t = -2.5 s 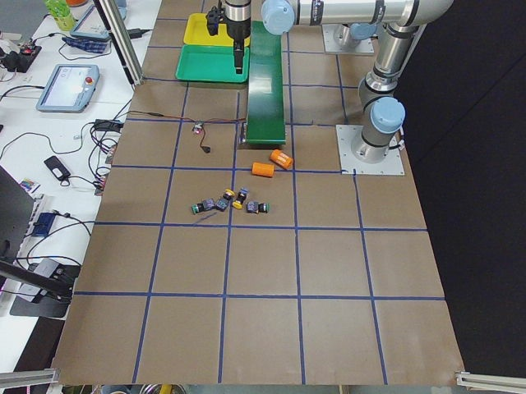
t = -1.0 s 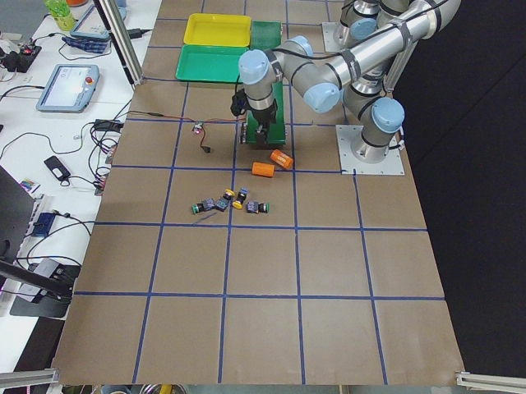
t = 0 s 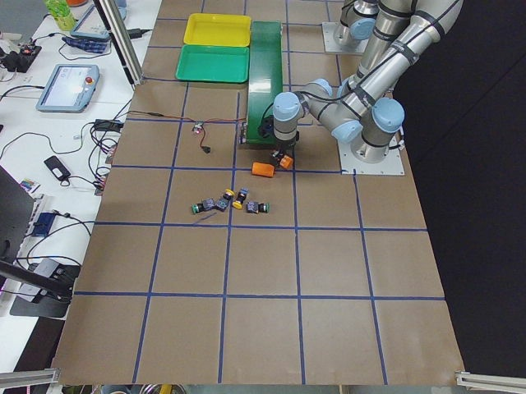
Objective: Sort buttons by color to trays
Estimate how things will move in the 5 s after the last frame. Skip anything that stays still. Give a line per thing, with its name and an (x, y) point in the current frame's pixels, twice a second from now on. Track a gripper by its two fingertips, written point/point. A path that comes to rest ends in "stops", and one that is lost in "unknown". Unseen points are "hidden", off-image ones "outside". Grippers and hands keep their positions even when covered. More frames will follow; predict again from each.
orange cylinder with white print: (281, 158) (282, 159) (281, 159) (279, 160) (276, 157) (273, 139) (269, 122) (267, 121) (266, 118) (266, 113) (266, 109)
robot's left gripper: (278, 165)/(291, 150) (278, 165)/(294, 151) (278, 166)/(293, 153) (277, 168)/(289, 157) (275, 166)/(282, 158) (263, 141)/(273, 136) (263, 123)/(274, 120) (254, 124)/(275, 119) (254, 153)/(270, 140) (254, 173)/(263, 155) (254, 181)/(263, 163)

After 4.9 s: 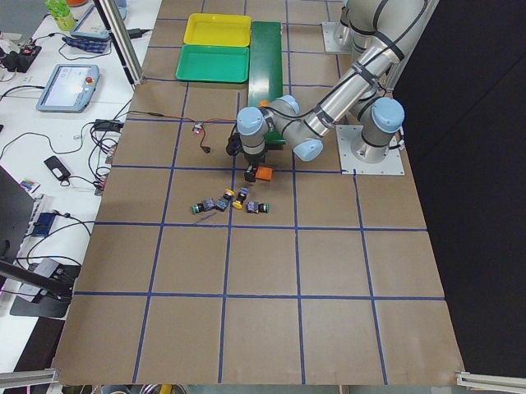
orange cylinder with white print: (265, 109) (266, 107) (267, 106) hidden hidden hidden hidden hidden (265, 89) (265, 87) (265, 84)
plain orange cylinder: (261, 172) (259, 158) (258, 144) (260, 136) (263, 130) (267, 124) (267, 120) (267, 116) (266, 114) hidden hidden
green push button: (257, 208) (257, 208) (257, 208) (257, 208) (257, 208) (257, 208) (257, 208) (257, 208) (257, 201) (255, 189) (254, 176)
robot's left gripper: (254, 180)/(263, 162) (255, 178)/(260, 168) (250, 157)/(256, 149) (258, 121)/(268, 117) (263, 121)/(274, 119) (257, 129)/(277, 122) (263, 167)/(276, 151) (261, 201)/(268, 182) (259, 217)/(264, 197) (258, 214)/(260, 205) (255, 188)/(258, 180)

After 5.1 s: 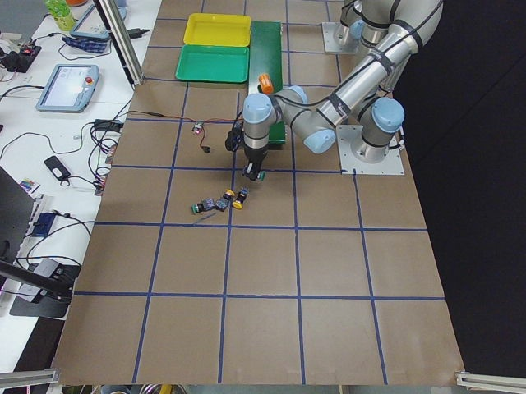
orange cylinder with white print: (265, 84) hidden hidden hidden (265, 73) (265, 71) (265, 69) (265, 67) (265, 65) (265, 62) (265, 60)
plain orange cylinder: hidden hidden (267, 102) (267, 99) (267, 96) (267, 93) (266, 91) (266, 88) (266, 86) (266, 83) (266, 81)
green push button: (254, 174) (259, 148) (265, 121) (265, 119) (265, 117) (265, 114) (265, 111) (265, 108) (265, 106) hidden hidden
yellow push button: (240, 198) (240, 198) (240, 198) (240, 198) (240, 198) (240, 198) (240, 198) (240, 198) (240, 198) (241, 187) (243, 170)
robot's left gripper: (254, 182)/(258, 174) (261, 141)/(266, 135) (266, 126)/(268, 119) (267, 124)/(269, 115) (254, 144)/(256, 127) (242, 180)/(248, 161) (238, 203)/(250, 185) (236, 203)/(250, 186) (237, 205)/(251, 188) (239, 207)/(249, 190) (241, 194)/(248, 178)

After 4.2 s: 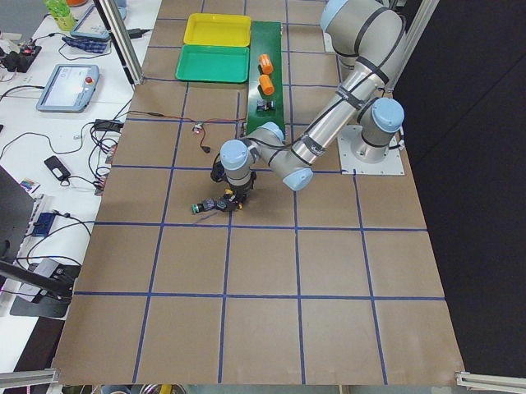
orange cylinder with white print: (265, 64) (265, 62) (265, 59) hidden hidden hidden hidden (265, 47) (265, 45) stops
plain orange cylinder: (266, 85) (266, 82) (266, 80) hidden hidden hidden hidden (266, 67) (266, 65) (266, 63) (266, 60)
green push button: (265, 105) hidden hidden hidden hidden hidden hidden hidden hidden hidden (266, 79)
yellow push button: (240, 198) (242, 180) (244, 163) (250, 148) (258, 135) (266, 122) (267, 116) (267, 113) (267, 111) (267, 108) (267, 105)
robot's left gripper: (238, 206)/(250, 188) (240, 205)/(248, 190) (245, 179)/(251, 163) (257, 136)/(260, 122) (268, 123)/(268, 109) (267, 120)/(267, 104) (248, 129)/(250, 111) (230, 161)/(237, 142) (225, 185)/(236, 166) (220, 198)/(232, 179) (217, 204)/(229, 186)

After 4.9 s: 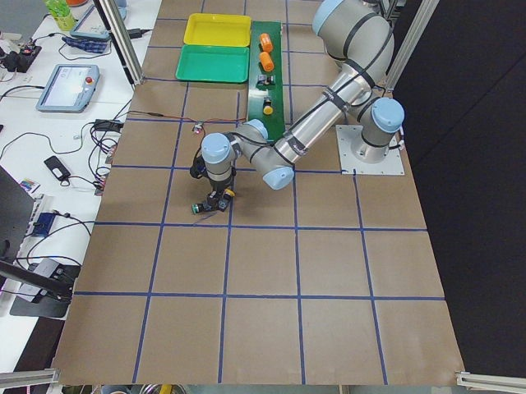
orange cylinder with white print: (265, 42) (265, 40) (265, 38) (265, 37) (265, 34) (265, 32) (265, 30) (265, 28) (265, 26) stops
plain orange cylinder: (266, 61) (266, 59) (266, 57) (266, 55) (266, 53) hidden hidden hidden hidden hidden (266, 40)
green push button: (266, 80) (266, 77) (266, 75) (266, 73) (266, 71) hidden hidden hidden hidden hidden (266, 57)
yellow push button: (267, 106) (267, 103) (267, 101) (267, 98) hidden hidden hidden (268, 89) hidden hidden (267, 81)
yellow push button: (224, 200) (224, 200) (224, 200) (226, 197) (236, 167) (244, 146) (250, 130) (257, 114) (259, 109) (259, 107) (259, 104)
robot's left gripper: (218, 204)/(230, 185) (217, 206)/(229, 187) (218, 207)/(230, 189) (223, 208)/(232, 192) (235, 184)/(241, 167) (252, 136)/(253, 121) (260, 118)/(259, 104) (259, 119)/(258, 103) (243, 119)/(242, 102) (213, 149)/(214, 130) (202, 191)/(203, 171)

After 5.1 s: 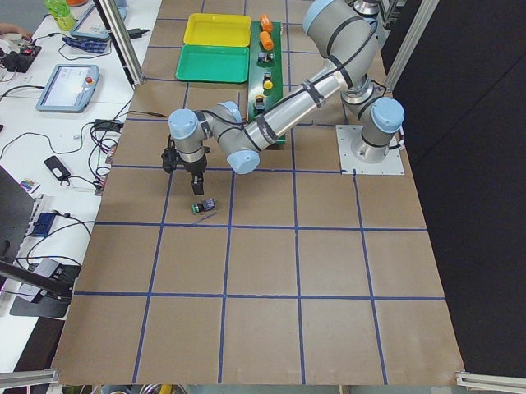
orange cylinder with white print: (265, 22) (265, 21) (265, 19) (265, 18) (265, 18) (262, 16) (259, 15) (257, 14) hidden hidden hidden
plain orange cylinder: (266, 40) (266, 38) (266, 36) (266, 35) (266, 33) (267, 32) (267, 30) (267, 30) hidden hidden (266, 21)
yellow push button: (267, 81) (267, 79) (267, 76) (268, 74) (268, 72) hidden hidden hidden (268, 63) (268, 61) (268, 58)
yellow push button: (259, 103) (259, 101) (260, 99) (260, 96) (260, 94) hidden hidden hidden (260, 83) stops
green push button: (203, 206) (203, 206) (203, 206) (209, 189) (218, 170) (234, 148) (250, 126) (261, 111) (261, 108) (261, 105) (261, 103)
robot's left gripper: (202, 195)/(203, 174) (201, 211)/(203, 190) (204, 214)/(206, 194) (209, 210)/(210, 198) (222, 170)/(224, 162) (248, 127)/(250, 119) (261, 116)/(262, 109) (263, 115)/(265, 105) (249, 100)/(253, 84) (247, 73)/(251, 56) (249, 69)/(252, 52)
robot's right gripper: outside outside (258, 24)/(257, 13) (264, 33)/(264, 21) (268, 36)/(268, 25) (268, 37)/(269, 26) (268, 37)/(269, 26) (267, 40)/(268, 29) (271, 45)/(271, 36) (274, 46)/(274, 38) (269, 41)/(269, 36)

